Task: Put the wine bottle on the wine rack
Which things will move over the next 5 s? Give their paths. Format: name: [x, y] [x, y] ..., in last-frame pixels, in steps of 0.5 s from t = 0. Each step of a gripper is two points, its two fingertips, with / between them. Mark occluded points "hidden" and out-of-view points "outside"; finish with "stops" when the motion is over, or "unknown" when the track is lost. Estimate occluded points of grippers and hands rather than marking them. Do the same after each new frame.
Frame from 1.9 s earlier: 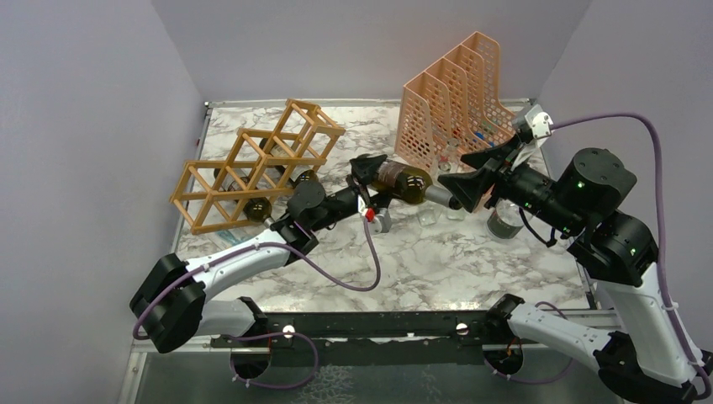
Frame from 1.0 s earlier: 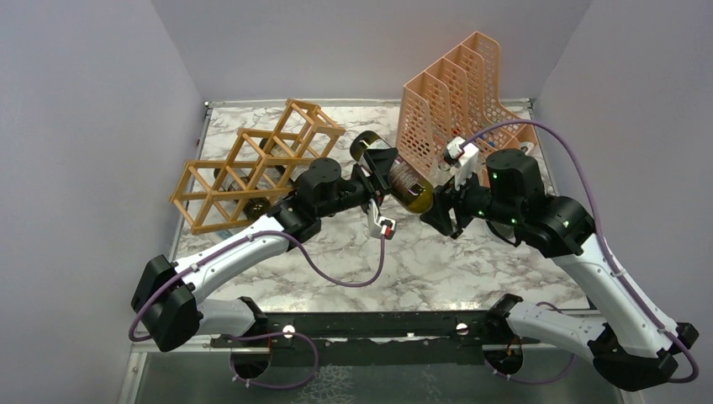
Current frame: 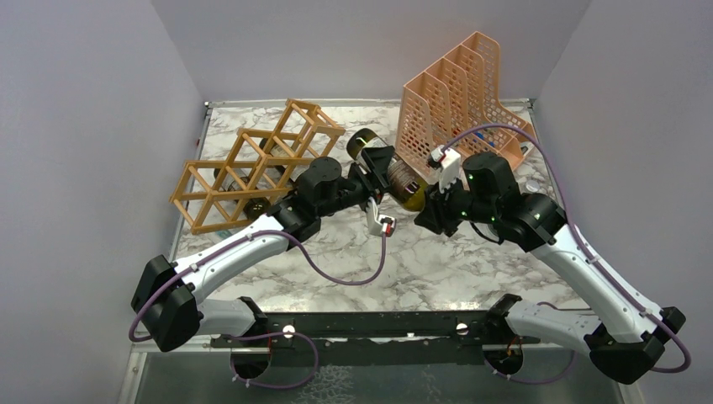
green wine bottle with brown label: [392, 175] [406, 154] [395, 148] [373, 165] [325, 221] [314, 209] [305, 202] [290, 192] [277, 182] hidden hidden
robot's left gripper: [395, 150]/[386, 170] [397, 128]/[393, 156] [374, 99]/[389, 135] [310, 83]/[356, 104] [291, 113]/[335, 117] [280, 113]/[326, 118] [276, 115]/[322, 119] stops
robot's right gripper: [417, 218]/[424, 212] [423, 199]/[431, 194] [407, 193]/[415, 188] [387, 213]/[393, 209] [347, 254]/[354, 248] [329, 245]/[336, 240] [316, 239]/[323, 234] [298, 227]/[305, 223] [287, 218]/[296, 214] [276, 204]/[290, 197] [274, 199]/[289, 192]

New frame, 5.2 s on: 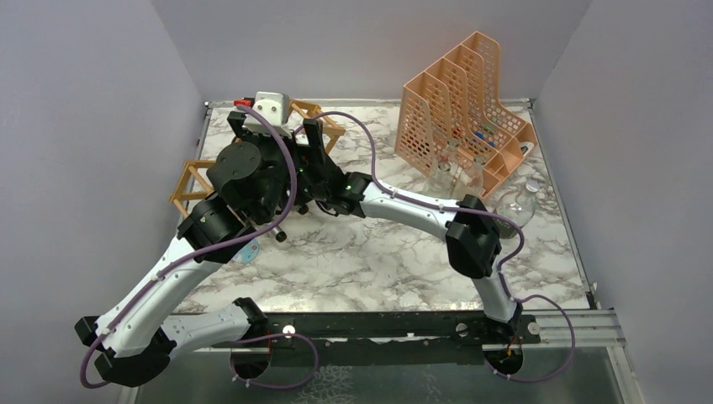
clear glass bottle: [430, 201] [430, 201] [430, 201] hidden hidden hidden [430, 201] [430, 201] [424, 200] [411, 198] [404, 194]
wooden lattice wine rack: [257, 167] [257, 167] [257, 167] [258, 167] [263, 166] [277, 165] stops
dark wine bottle with black neck: hidden [296, 173] [296, 173] [297, 173] [301, 178] [313, 189] stops
robot's left gripper: [274, 117]/[321, 122] [283, 113]/[328, 121] [252, 129]/[283, 124] [243, 141]/[259, 135] [262, 140]/[268, 138] [269, 142]/[288, 135] [248, 135]/[274, 130] [297, 136]/[321, 143] [338, 158]/[357, 171] [375, 183]/[389, 205] [395, 183]/[405, 218]
robot's right gripper: [272, 199]/[293, 189] [303, 194]/[324, 186] [336, 197]/[354, 189] [341, 199]/[359, 192] [348, 195]/[367, 188] [374, 171]/[399, 165] [422, 155]/[449, 154] [434, 165]/[445, 164] [427, 166]/[438, 164] [417, 168]/[427, 165] [412, 168]/[421, 164]

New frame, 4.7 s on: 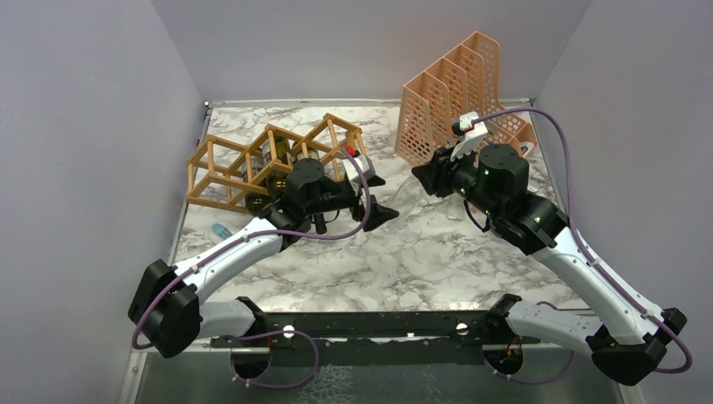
clear glass bottle: [405, 195] [404, 193] [408, 189] [412, 186] [408, 168] [400, 147] [397, 149] [393, 159] [396, 167] [396, 168] [393, 176]
robot's left gripper: [386, 182]/[399, 212] [396, 183]/[405, 217] [402, 191]/[408, 217] [399, 182]/[404, 210] [409, 139]/[410, 166] [417, 137]/[410, 155] [417, 144]/[407, 160] [412, 157]/[400, 174] [408, 162]/[393, 182] [410, 158]/[391, 188] [393, 147]/[384, 182]
robot's right gripper: [415, 167]/[424, 163] [411, 167]/[420, 163] [413, 170]/[421, 165] [419, 176]/[437, 163] [428, 186]/[449, 174] [416, 198]/[436, 186] [408, 208]/[424, 199] [403, 204]/[425, 190] [397, 204]/[415, 189] [399, 205]/[417, 191] [401, 212]/[419, 200]

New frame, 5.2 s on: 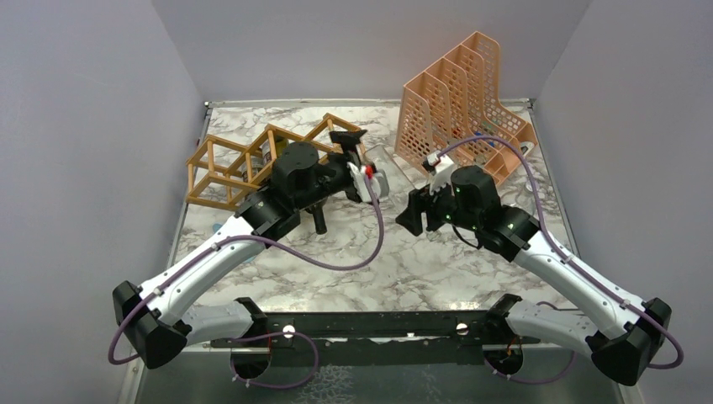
clear glass bottle: [392, 180] [375, 185] [361, 189] [353, 186] [347, 170] [342, 160] stops
robot's left gripper: [367, 130]/[379, 170] [317, 119]/[356, 139] [284, 111]/[326, 117] [255, 126]/[293, 122] [239, 138]/[276, 131] [237, 141]/[274, 134] [237, 143]/[274, 137] [238, 143]/[275, 138] [241, 143]/[279, 141] [247, 145]/[285, 147] [257, 145]/[294, 151]
robot's right gripper: [397, 218]/[415, 207] [380, 231]/[395, 220] [362, 232]/[377, 223] [361, 214]/[379, 208] [349, 199]/[367, 194] [340, 186]/[357, 180] [339, 178]/[357, 170] [338, 179]/[360, 168] [351, 158]/[378, 146] [416, 142]/[449, 138] [440, 140]/[461, 139]

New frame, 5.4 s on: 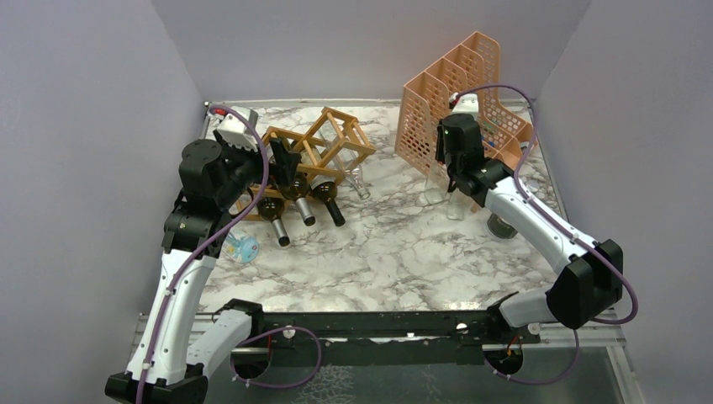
clear glass bottle: [440, 176] [430, 187] [422, 198] [423, 201] [425, 200] [432, 205] [429, 199] [426, 198] [424, 199] [421, 193] [430, 176]
robot's left gripper: [264, 146]/[300, 154] [308, 151]/[333, 165] [380, 182]/[400, 205] [409, 198]/[429, 227] [409, 191]/[428, 216] [413, 191]/[424, 212] [424, 189]/[426, 209] [431, 187]/[429, 206] [430, 187]/[427, 207] [427, 176]/[426, 205] [407, 159]/[419, 195]
robot's right gripper: [444, 142]/[454, 142] [438, 151]/[448, 150] [442, 164]/[451, 162] [442, 169]/[452, 168] [441, 169]/[450, 168] [441, 174]/[462, 168] [440, 192]/[463, 178] [434, 217]/[455, 204] [436, 218]/[451, 208] [434, 214]/[450, 205] [439, 198]/[457, 193]

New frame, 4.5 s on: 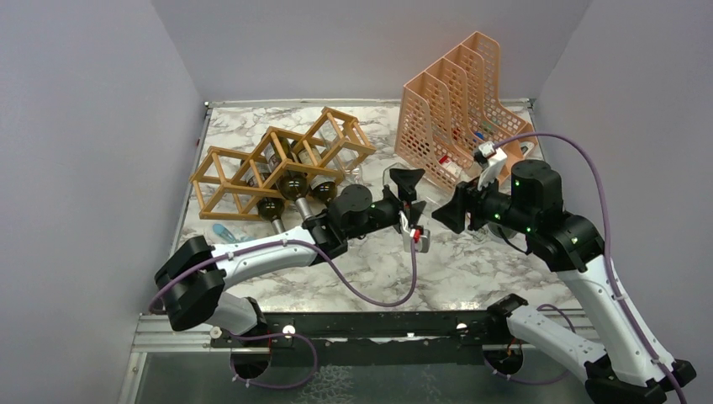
clear glass bottle: [421, 193] [431, 176] [412, 171] [374, 182] [322, 215] [276, 241] [255, 231] hidden hidden hidden hidden
robot's left gripper: [426, 172]/[426, 203] [401, 151]/[416, 187] [345, 113]/[383, 137] [307, 105]/[352, 115] [291, 102]/[338, 108] [265, 108]/[314, 109] [237, 120]/[287, 120] [225, 131]/[276, 131] [223, 134]/[274, 135] [225, 134]/[276, 136] [217, 128]/[269, 128]
robot's right gripper: [435, 212]/[450, 203] [439, 197]/[457, 192] [424, 188]/[440, 183] [402, 189]/[414, 183] [334, 232]/[346, 220] [278, 252]/[295, 242] [257, 237]/[276, 231] [237, 218]/[256, 216] [232, 209]/[251, 208] [229, 204]/[254, 202] [238, 206]/[265, 201]

